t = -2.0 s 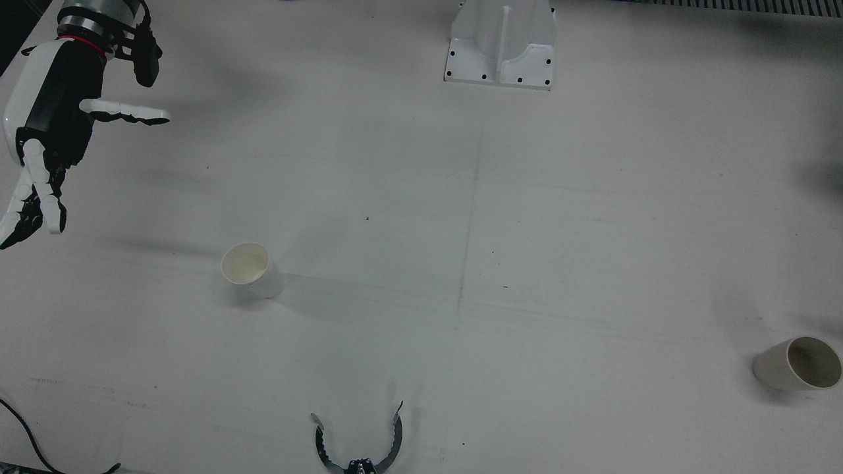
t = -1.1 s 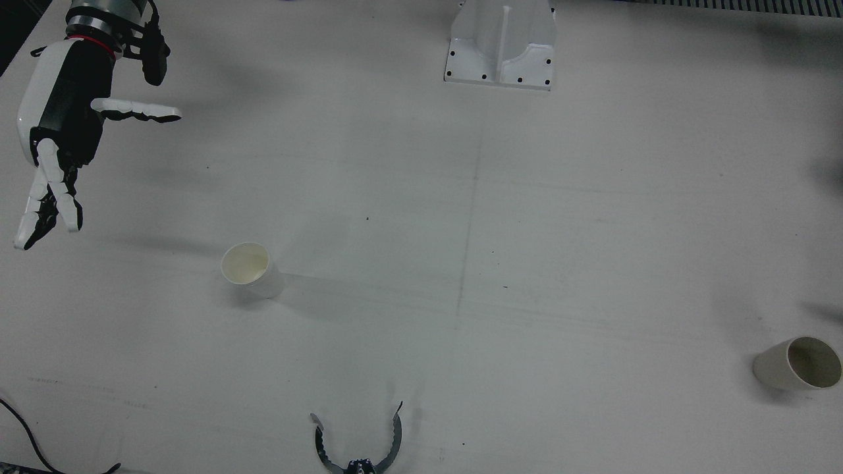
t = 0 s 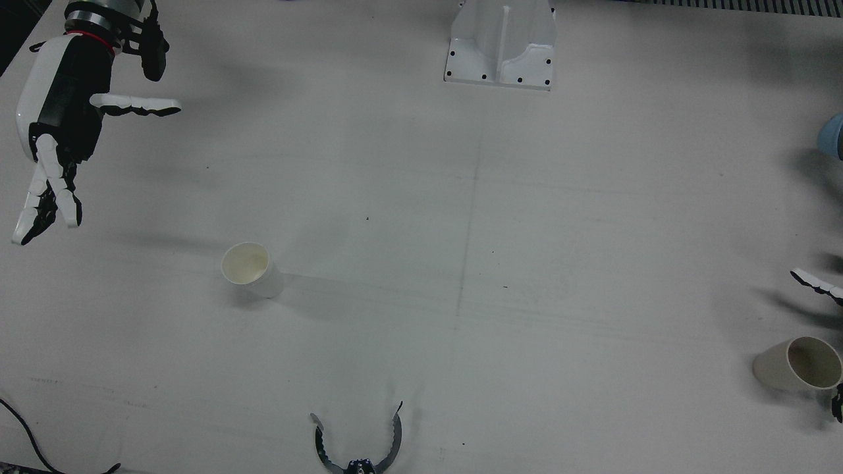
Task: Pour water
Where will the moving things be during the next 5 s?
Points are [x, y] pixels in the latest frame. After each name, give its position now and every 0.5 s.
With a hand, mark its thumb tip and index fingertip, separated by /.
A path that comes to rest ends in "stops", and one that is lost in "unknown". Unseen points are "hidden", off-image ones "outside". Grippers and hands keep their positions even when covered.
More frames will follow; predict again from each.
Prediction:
gray-beige cup: [797, 365] [798, 364] [798, 363] [795, 363] [792, 362] [797, 362] [802, 362] [803, 359] [787, 340] [772, 328] [763, 325]
left robot hand: [182, 108]/[75, 226] [194, 115]/[95, 230] [205, 122]/[115, 234] [211, 126]/[123, 237] [215, 130]/[130, 241] [211, 138]/[126, 246] [206, 145]/[122, 251] [204, 156]/[120, 260] [213, 184]/[129, 286] [218, 197]/[133, 299] [221, 195]/[134, 299]
right robot hand: [792, 271]/[838, 420] [785, 281]/[833, 430] [778, 290]/[829, 440] [765, 299]/[819, 441] [751, 308]/[807, 441] [758, 320]/[801, 420] [766, 331]/[794, 398] [769, 337]/[785, 377] [751, 317]/[765, 359] [736, 303]/[747, 345] [727, 299]/[735, 340]

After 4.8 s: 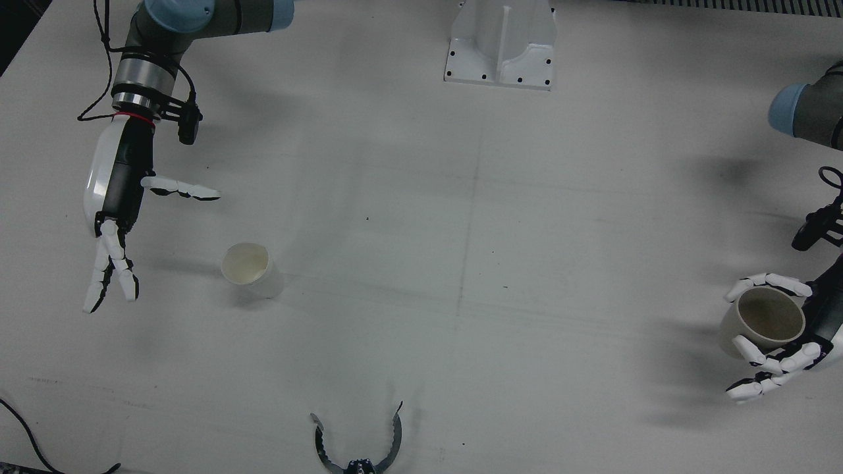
right robot hand: [727, 298]/[735, 338] [726, 302]/[735, 342] [725, 305]/[734, 346] [723, 309]/[730, 347] [721, 312]/[726, 349] [719, 314]/[723, 348] [719, 311]/[724, 342] [719, 309]/[725, 336] [724, 309]/[725, 339] [730, 309]/[725, 346] [735, 301]/[724, 340]

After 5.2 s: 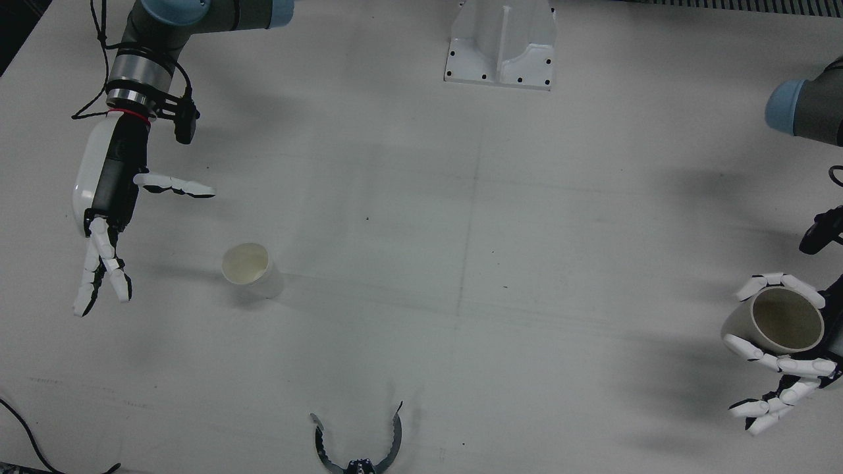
white paper cup: [252, 270] [252, 270] [252, 270] [252, 270] [252, 270] [252, 270] [252, 270] [254, 268] [257, 266] [252, 262] [242, 250]
gray-beige cup: [773, 324] [788, 334] [801, 342] [809, 344] [817, 346] [824, 348] [824, 350] [823, 352] [822, 353] [812, 353] [783, 347]
left robot hand: [216, 194]/[126, 302] [213, 201]/[116, 309] [217, 207]/[119, 313] [234, 212]/[147, 312] [251, 218]/[173, 311] [268, 226]/[193, 315] [287, 239]/[221, 321] [289, 246]/[239, 308] [290, 253]/[257, 296] [286, 255]/[259, 287] [278, 246]/[245, 277]
right robot hand: [736, 298]/[724, 337] [749, 309]/[740, 350] [761, 316]/[754, 359] [771, 318]/[768, 362] [781, 319]/[781, 364] [790, 322]/[791, 366] [791, 324]/[791, 368] [789, 326]/[790, 370] [787, 328]/[788, 372] [774, 328]/[774, 371] [745, 320]/[740, 363]

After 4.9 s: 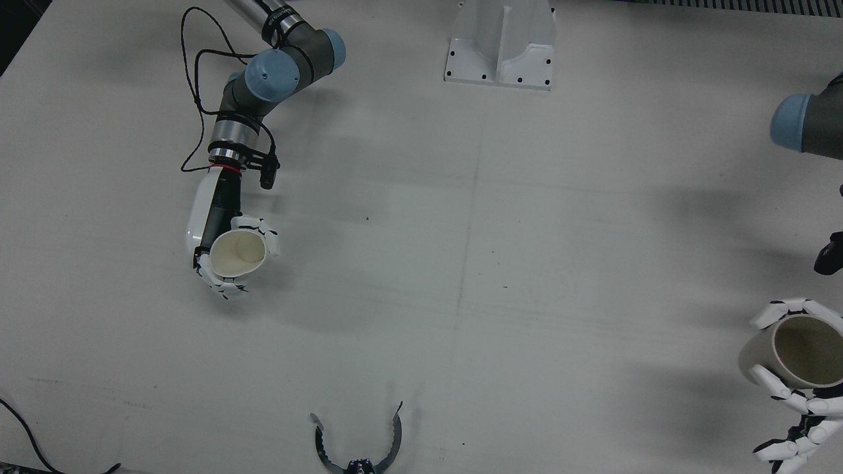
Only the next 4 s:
white paper cup: [242, 257] [242, 196] [241, 135] [241, 73] [290, 106] [342, 144] [394, 182] [296, 156] [177, 121]
gray-beige cup: [794, 352] [696, 310] [598, 268] [500, 226] [486, 216] [478, 207] [470, 199] [506, 226] [549, 258]
left robot hand: [278, 252]/[246, 283] [275, 205]/[237, 231] [273, 159]/[227, 179] [270, 112]/[218, 127] [312, 138]/[272, 157] [356, 169]/[331, 191] [401, 200]/[390, 226] [319, 178]/[288, 202] [220, 148]/[166, 170]
right robot hand: [755, 325]/[751, 369] [672, 281]/[657, 325] [589, 237]/[563, 281] [507, 192]/[469, 237] [494, 182]/[456, 226] [485, 174]/[448, 217] [477, 166]/[440, 208] [500, 193]/[471, 237] [527, 225]/[508, 271]

